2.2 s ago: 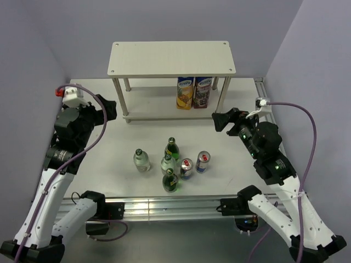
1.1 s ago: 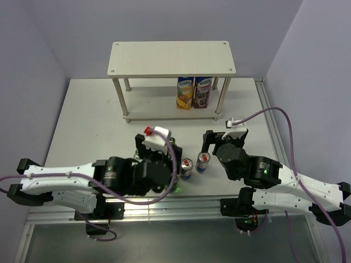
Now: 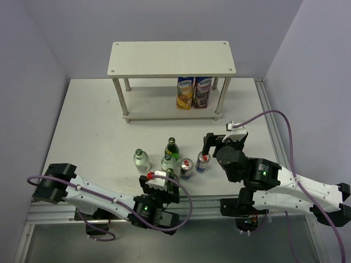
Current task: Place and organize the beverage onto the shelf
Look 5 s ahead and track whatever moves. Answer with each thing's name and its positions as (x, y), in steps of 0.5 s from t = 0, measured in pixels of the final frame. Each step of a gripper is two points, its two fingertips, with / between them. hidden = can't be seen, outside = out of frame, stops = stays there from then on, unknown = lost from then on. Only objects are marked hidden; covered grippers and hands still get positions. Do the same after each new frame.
green glass bottle: (171, 181) (171, 181) hidden (174, 181) hidden hidden (140, 103) (133, 63) (124, 50) (129, 46) (129, 46)
robot's left gripper: (157, 177)/(178, 182) (164, 170)/(183, 173) (169, 169)/(176, 170) (169, 172)/(177, 173) (164, 168)/(173, 170) (154, 136)/(163, 139) (137, 80)/(146, 82) (127, 34)/(135, 34) (114, 27)/(122, 27) (121, 24)/(129, 23) (116, 25)/(136, 24)

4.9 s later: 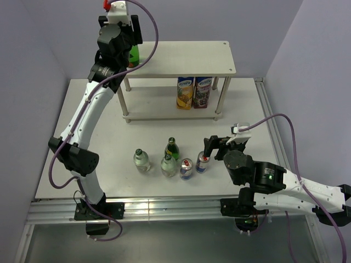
green glass bottle: (172, 150) (172, 150) (172, 150) (172, 150) (172, 150) (172, 150) (172, 150) (172, 144) (169, 121) (157, 81) (154, 63)
robot's left gripper: (117, 25)/(136, 25) (107, 31)/(133, 29) (123, 103)/(145, 104) (157, 136)/(176, 140) (162, 138)/(181, 141) (164, 139)/(179, 141) (169, 138)/(175, 139) (168, 137)/(174, 138) (167, 105)/(174, 106) (150, 52)/(158, 52) (154, 32)/(162, 32)

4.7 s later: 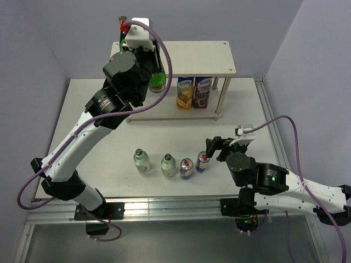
green glass bottle: (155, 72) (153, 59) (149, 49) (146, 47) stops
robot's left gripper: (149, 44)/(158, 45) (153, 29)/(162, 30) (143, 20)/(151, 20) (141, 21)/(148, 20) (140, 20)/(152, 19) (137, 23)/(162, 23) (130, 55)/(158, 54) (137, 150)/(160, 149) (128, 156)/(148, 153) (129, 149)/(148, 146) (136, 142)/(141, 141)

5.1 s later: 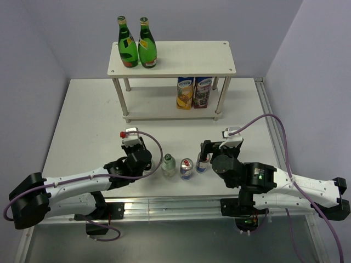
robot's left gripper: (137, 141)/(142, 140) (138, 122)/(143, 122) (136, 94)/(141, 93) (136, 83)/(141, 83) (135, 85)/(140, 83) (131, 85)/(142, 81) (128, 85)/(145, 80) (129, 93)/(148, 89) (137, 116)/(157, 115) (149, 150)/(166, 155) (160, 156)/(178, 162)

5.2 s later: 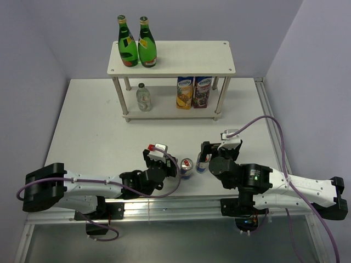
clear glass bottle: (168, 165) hidden hidden hidden hidden hidden hidden hidden hidden hidden (157, 96)
robot's left gripper: (160, 154)/(177, 159) (163, 152)/(174, 154) (165, 150)/(170, 151) (165, 146)/(171, 147) (158, 118)/(163, 118) (161, 96)/(166, 97) (156, 86)/(162, 86) (154, 85)/(160, 85) (147, 84)/(163, 83) (151, 91)/(171, 91) (161, 130)/(182, 135)

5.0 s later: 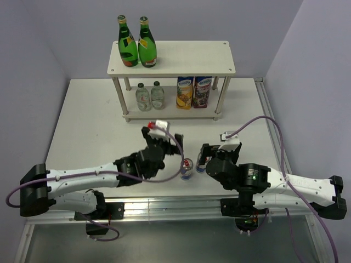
blue and silver can: (186, 169) (186, 169) hidden hidden (174, 158) (173, 157) (175, 158) (180, 158) (183, 159) (184, 159) (186, 160)
blue and silver can: (202, 162) (202, 162) (202, 162) hidden (202, 162) hidden hidden (219, 59) (217, 47) hidden hidden
robot's left gripper: (161, 130)/(182, 135) (173, 169)/(193, 178) (178, 164)/(194, 170) (179, 155)/(190, 158) (171, 155)/(181, 157) (171, 155)/(181, 156) (172, 154)/(183, 155) (180, 155)/(190, 157) (183, 156)/(193, 157) (184, 156)/(194, 158) (186, 157)/(196, 159)
robot's right gripper: (202, 148)/(223, 147) (204, 151)/(225, 151) (200, 156)/(219, 156) (195, 162)/(214, 162) (193, 159)/(212, 160) (198, 154)/(210, 156) (207, 110)/(221, 114) (218, 52)/(233, 56) (213, 36)/(228, 39) (210, 39)/(225, 43) (205, 44)/(227, 49)

